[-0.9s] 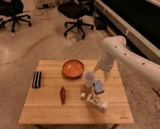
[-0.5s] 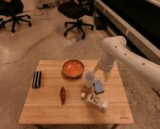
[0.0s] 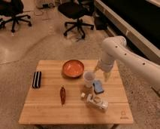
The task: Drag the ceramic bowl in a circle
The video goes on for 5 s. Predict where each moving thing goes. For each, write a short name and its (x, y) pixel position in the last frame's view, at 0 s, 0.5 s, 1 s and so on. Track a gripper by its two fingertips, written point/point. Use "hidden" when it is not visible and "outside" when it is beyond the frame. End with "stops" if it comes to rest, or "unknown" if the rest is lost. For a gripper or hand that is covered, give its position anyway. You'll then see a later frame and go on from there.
orange ceramic bowl: (73, 69) (73, 69) (73, 69) (73, 69) (73, 69) (73, 69) (73, 69) (73, 69) (75, 68) (81, 65) (87, 65)
robot's right gripper: (104, 81)/(92, 72) (104, 81)/(92, 72) (104, 81)/(92, 72) (102, 76)/(90, 68) (95, 68)/(84, 61) (88, 68)/(76, 64) (86, 72)/(75, 69) (85, 73)/(78, 72) (83, 71)/(82, 71) (88, 67)/(87, 67) (97, 69)/(96, 68)

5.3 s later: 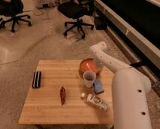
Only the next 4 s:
orange ceramic bowl: (90, 67) (84, 73) (73, 76) (73, 71) (74, 67) (75, 64) (77, 68) (78, 72) (79, 74)
translucent plastic cup: (89, 79) (89, 84) stops
robot's right gripper: (98, 72)/(97, 72) (93, 76)/(92, 75) (82, 77)/(81, 77) (72, 73)/(71, 73) (75, 67)/(74, 67) (87, 66)/(86, 66) (97, 71)/(96, 71) (93, 75)/(92, 75) (84, 77)/(84, 77)

